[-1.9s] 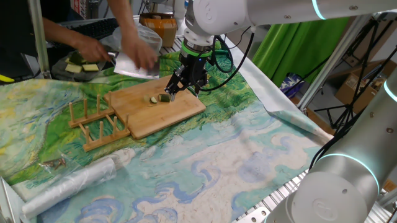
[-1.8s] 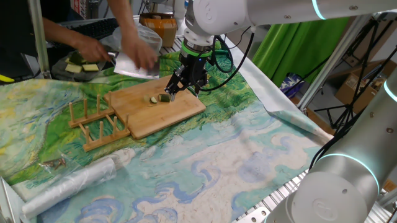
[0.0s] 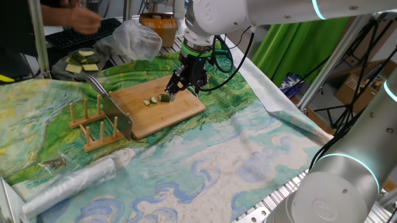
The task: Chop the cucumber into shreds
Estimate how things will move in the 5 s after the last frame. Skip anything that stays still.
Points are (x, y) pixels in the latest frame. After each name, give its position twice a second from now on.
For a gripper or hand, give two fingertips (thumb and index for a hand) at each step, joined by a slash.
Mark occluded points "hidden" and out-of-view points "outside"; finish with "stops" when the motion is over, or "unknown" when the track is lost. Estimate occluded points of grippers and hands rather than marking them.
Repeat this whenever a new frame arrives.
human hand on the left: (100, 21)/(98, 28) (122, 7)/(121, 13) (98, 1)/(97, 4) (79, 6)/(79, 11) outside (81, 16)/(86, 14) (81, 19)/(86, 16) (61, 23)/(66, 20) (50, 25)/(55, 21) stops
gripper: (171, 100)/(195, 93) (171, 100)/(195, 93) (174, 100)/(191, 97) (178, 101)/(183, 101) (179, 102)/(179, 102) (179, 105)/(179, 105) (173, 109)/(173, 109) (160, 108)/(160, 108) (151, 107)/(151, 107) (142, 110)/(142, 110) (141, 109)/(141, 109)

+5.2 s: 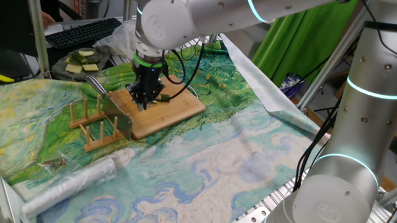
gripper: (141, 109)/(142, 109) (139, 110)/(144, 109) (130, 106)/(135, 105) (117, 101)/(122, 100) (112, 106)/(117, 104) (111, 108)/(116, 107) (110, 112)/(115, 111) (109, 115)/(114, 114) (108, 117)/(113, 116) (110, 117)/(110, 117) (109, 114)/(109, 114)

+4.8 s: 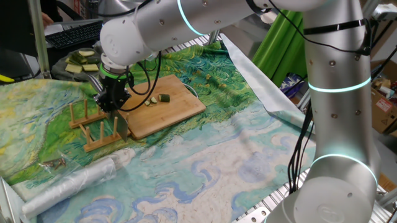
steel cleaver: (113, 111) (113, 101) (119, 90) (129, 78) (141, 78) (154, 79) (160, 83) (161, 87) (161, 87) (161, 86) (165, 87)
gripper: (109, 116)/(109, 116) (109, 109)/(109, 109) (115, 93)/(115, 93) (126, 81)/(127, 81) (139, 79)/(140, 79) (150, 81)/(151, 81) (158, 84)/(158, 84) (158, 88)/(158, 88) (158, 86)/(158, 86) (158, 86)/(158, 86) (163, 87)/(163, 87)

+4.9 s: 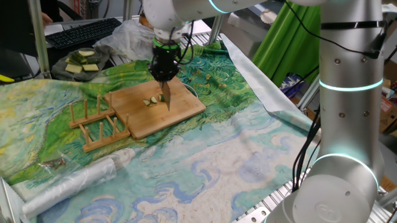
steel cleaver: (164, 86) (167, 89) (168, 90) (168, 91) (167, 92) (166, 94) (165, 96) (163, 96) (162, 96) stops
gripper: (162, 87)/(162, 87) (165, 89)/(165, 89) (165, 91)/(165, 91) (164, 91)/(164, 91) (163, 92)/(164, 92) (163, 94)/(163, 94) (162, 95)/(162, 95) (161, 91)/(162, 91) (159, 94)/(159, 94) (157, 98)/(157, 98) (156, 97)/(156, 97)

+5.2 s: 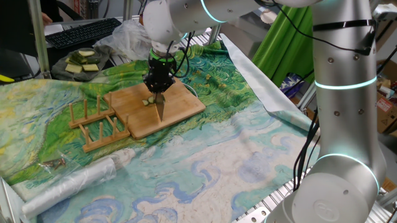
steel cleaver: (158, 98) (158, 97) (161, 91) (165, 93) (164, 97) (164, 99) (162, 96) (163, 94) (163, 92) (165, 94) (165, 96)

